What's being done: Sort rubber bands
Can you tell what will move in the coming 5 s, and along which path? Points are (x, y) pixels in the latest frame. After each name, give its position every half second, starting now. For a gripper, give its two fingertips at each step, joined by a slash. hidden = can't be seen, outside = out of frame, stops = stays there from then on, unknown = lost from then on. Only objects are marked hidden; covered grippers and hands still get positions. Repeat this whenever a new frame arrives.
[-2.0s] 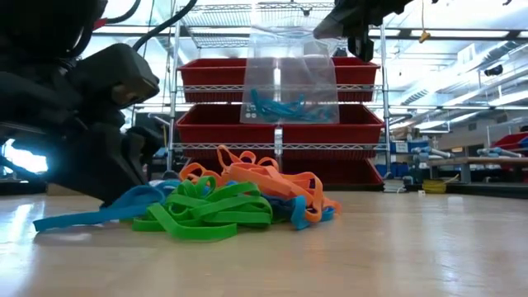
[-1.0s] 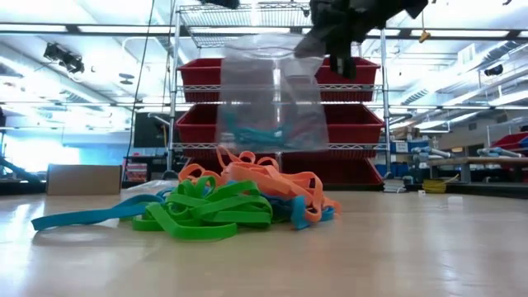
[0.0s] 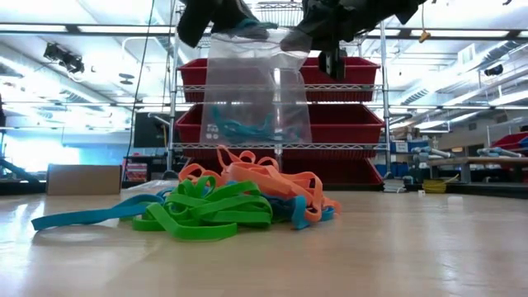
clear plastic zip bag: (257, 87) (261, 87) (260, 90) (261, 86) (299, 62) (329, 48) (337, 49) (323, 61) (304, 75) (285, 89) (272, 94)
blue rubber band: (251, 29) (251, 43) (245, 72) (247, 101) (291, 87) (322, 72) (330, 74) (316, 88) (296, 106) (276, 124) (262, 130)
robot's left gripper: (267, 37)/(267, 37) (266, 38)/(266, 39) (264, 42)/(262, 46) (266, 0)/(266, 1) (213, 54)/(200, 47) (98, 161)/(54, 148) (85, 228)/(31, 229) (49, 227)/(47, 227) (145, 47)/(145, 47) outside outside
robot's right gripper: (282, 46)/(282, 46) (281, 45)/(281, 45) (281, 44)/(281, 44) (281, 45)/(281, 45) (325, 35)/(325, 35) (367, 8)/(367, 8) (362, 16)/(362, 16) (359, 3)/(359, 3) (346, 16)/(346, 16) (306, 47)/(306, 47) (285, 61)/(285, 61)

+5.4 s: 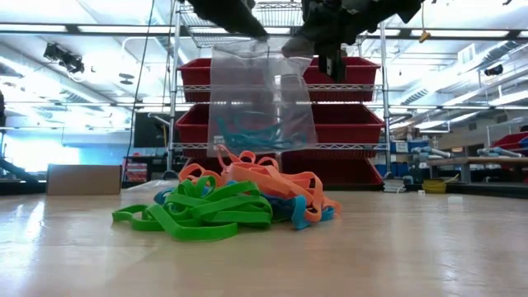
clear plastic zip bag: (262, 97) (259, 95) (309, 70) (340, 35) (343, 41) (340, 41) (339, 47) (340, 83) (315, 84) (290, 86) (287, 87)
blue rubber band: (250, 134) (248, 134) (307, 99) (337, 53) (341, 64) (339, 64) (337, 73) (346, 114) (317, 123) (288, 133) (285, 134)
blue rubber band: (257, 54) (241, 124) (307, 96) (340, 50) (349, 61) (346, 61) (345, 70) (356, 110) (323, 119) (290, 129) (287, 130)
blue rubber band: (172, 197) (172, 197) (172, 197) (172, 197) (171, 197) (170, 194) (178, 177) (209, 99) (235, 61) (260, 22) (273, 51)
robot's left gripper: (266, 38)/(266, 38) (262, 41)/(262, 40) (219, 105)/(216, 101) (195, 154)/(192, 148) (172, 213)/(166, 210) (179, 208)/(179, 208) (180, 182)/(180, 182) (218, 75)/(218, 75) outside outside (280, 8)/(280, 8)
robot's right gripper: (284, 52)/(284, 52) (284, 53)/(284, 53) (311, 12)/(311, 12) outside outside outside outside (338, 18)/(338, 18) (301, 34)/(301, 34) (292, 29)/(292, 29) (290, 24)/(290, 24)

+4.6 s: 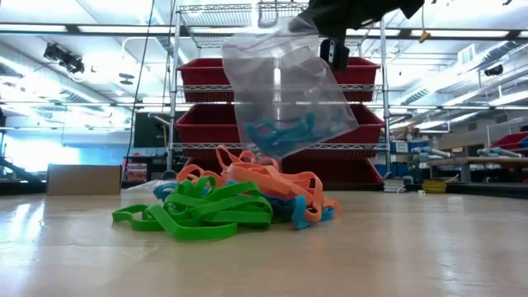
clear plastic zip bag: (285, 87) (287, 87) (288, 87) (305, 106) (334, 73) (410, 112) (479, 166) (497, 177) stops
blue rubber band: (282, 134) (285, 133) (288, 132) (302, 147) (333, 102) (403, 140) (455, 189) (464, 194) stops
blue rubber band: (283, 131) (287, 130) (292, 129) (305, 144) (336, 99) (405, 138) (457, 188) (466, 193) stops
blue rubber band: (266, 15) (275, 61) (285, 106) (303, 135) (333, 95) (404, 135) (457, 185) (467, 191) stops
robot's left gripper: outside (280, 8)/(280, 9) (280, 8)/(281, 9) outside (242, 96)/(238, 93) (232, 148)/(226, 144) (241, 179)/(237, 178) (237, 181)/(234, 180) stops
robot's right gripper: (291, 27)/(291, 27) (290, 22)/(290, 22) (290, 20)/(290, 20) (301, 54)/(301, 54) (329, 9)/(329, 9) outside (354, 8)/(354, 8) (462, 79)/(461, 85) (523, 117)/(525, 120) outside outside

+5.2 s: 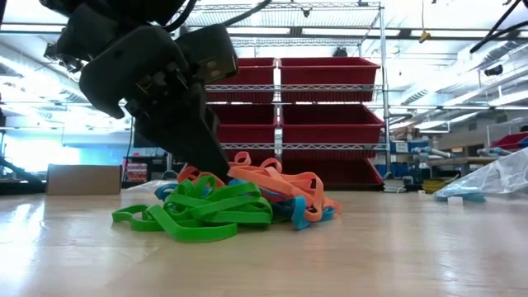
clear plastic zip bag: (497, 177) (497, 177) (496, 176) (495, 176) (494, 176) (493, 176) (488, 175) (469, 172) (435, 138) (380, 91) (361, 91)
blue rubber band: (464, 194) (464, 194) (462, 194) (460, 194) (458, 194) (457, 194) (453, 193) (439, 186) (411, 171) (361, 132) (340, 136)
blue rubber band: (466, 193) (466, 193) (464, 193) (463, 193) (461, 193) (459, 193) (455, 192) (442, 186) (416, 170) (367, 132) (346, 136)
blue rubber band: (467, 191) (467, 191) (465, 191) (464, 191) (462, 191) (460, 191) (456, 189) (440, 183) (406, 167) (351, 126) (330, 130)
robot's left gripper: (235, 183)/(231, 181) (241, 177)/(238, 174) (244, 174)/(241, 170) (244, 174)/(242, 170) (245, 174)/(242, 170) (247, 172)/(245, 168) (250, 169)/(248, 164) (251, 169)/(248, 164) (279, 125)/(279, 122) outside outside
robot's right gripper: outside outside (507, 161)/(512, 166) outside outside outside outside/(520, 152) (465, 163)/(465, 162) (405, 113)/(404, 113) (367, 47)/(367, 47) (344, 49)/(344, 49)

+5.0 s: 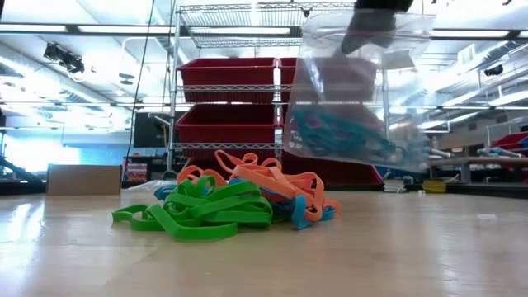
clear plastic zip bag: (361, 91) (330, 74) (321, 74) (312, 74) (305, 75) (301, 77) (301, 76) (304, 70) (301, 62) (303, 66) (301, 74)
blue rubber band: (340, 136) (314, 116) (307, 119) (300, 122) (294, 125) (291, 127) (292, 125) (296, 117) (290, 107) (292, 109) (291, 116)
blue rubber band: (346, 136) (318, 116) (310, 118) (302, 121) (296, 124) (294, 126) (295, 125) (299, 116) (292, 106) (295, 108) (295, 115)
blue rubber band: (330, 130) (302, 109) (298, 113) (294, 117) (290, 120) (285, 122) (285, 121) (290, 113) (286, 104) (286, 105) (284, 112)
robot's left gripper: outside (324, 2)/(318, 1) (316, 29)/(314, 31) (310, 34)/(310, 34) (296, 48)/(296, 48) (297, 50)/(297, 50) (299, 55)/(299, 55) (312, 36)/(312, 36) (312, 34)/(312, 34) (313, 28)/(313, 28) (319, 16)/(319, 15)
robot's right gripper: (344, 49)/(344, 49) (323, 27)/(323, 27) (320, 19)/(320, 19) (332, 29)/(332, 39) (320, 11)/(323, 32) (328, 15)/(331, 34) (332, 15)/(335, 34) (342, 39)/(346, 54) (335, 35)/(337, 46) (335, 42)/(335, 42) (329, 49)/(329, 49)

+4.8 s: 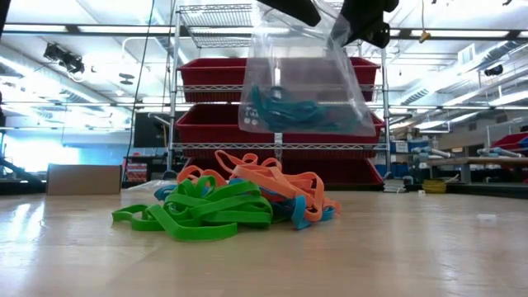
clear plastic zip bag: (304, 70) (297, 80) (314, 97) (314, 95) (314, 90) (315, 95) stops
blue rubber band: (293, 112) (289, 122) (309, 136) (310, 137) (310, 134) (314, 135) stops
blue rubber band: (296, 111) (292, 121) (312, 135) (313, 136) (313, 133) (316, 134) stops
blue rubber band: (285, 107) (283, 118) (303, 132) (303, 131) (302, 128) (305, 130) stops
blue rubber band: (186, 191) (186, 191) (186, 191) (186, 191) (186, 191) (193, 193) (200, 180) (204, 172) (203, 182) (205, 194) (199, 192)
bunch of green rubber bands: (198, 210) (198, 210) (198, 210) (198, 210) (198, 210) (198, 210) (198, 210) (198, 210) (199, 210) (201, 211) (186, 209)
robot's left gripper: (317, 19)/(317, 19) (324, 15)/(326, 13) outside (192, 136)/(182, 138) (165, 184)/(153, 186) (185, 206)/(180, 210) (228, 101)/(228, 101) outside (185, 129)/(163, 125) (188, 208)/(163, 215) (177, 237)/(158, 245)
robot's right gripper: (330, 48)/(330, 49) (319, 41)/(319, 41) (328, 57)/(328, 57) (327, 57)/(327, 57) stops

